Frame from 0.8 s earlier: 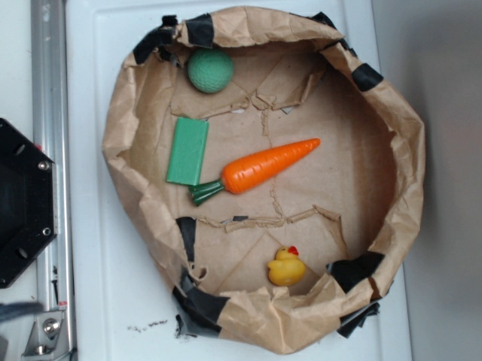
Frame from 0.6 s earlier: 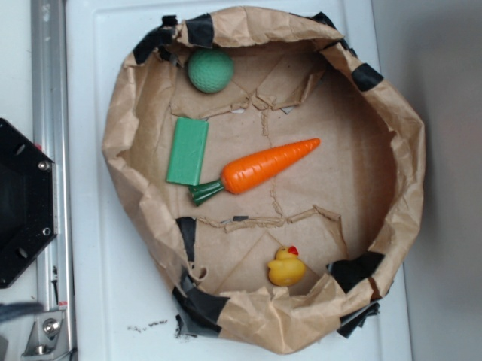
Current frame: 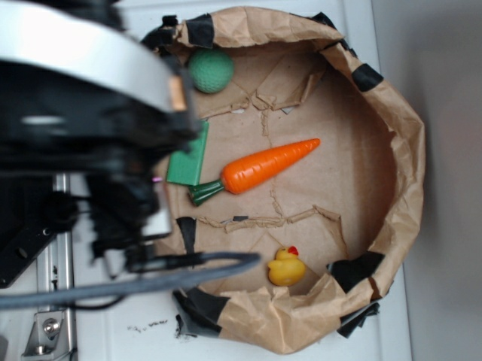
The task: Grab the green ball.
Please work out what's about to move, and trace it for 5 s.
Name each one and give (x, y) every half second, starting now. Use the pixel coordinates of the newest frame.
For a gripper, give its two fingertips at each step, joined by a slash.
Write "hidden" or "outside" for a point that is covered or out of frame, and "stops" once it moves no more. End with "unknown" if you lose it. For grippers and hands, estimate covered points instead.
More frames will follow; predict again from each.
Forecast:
green rectangular block: (188, 151) hidden (188, 151) (188, 151) (188, 151) (188, 151) (188, 151) (188, 151) (188, 151) (190, 155) (194, 162)
robot's right gripper: (136, 118)/(140, 224) (234, 120)/(215, 200) (239, 91)/(220, 161) (233, 77)/(217, 147) (249, 66)/(231, 134) (256, 90)/(226, 152) (263, 93)/(229, 155) (255, 72)/(215, 126) (243, 52)/(201, 105) (247, 53)/(211, 103) (243, 71)/(218, 107)

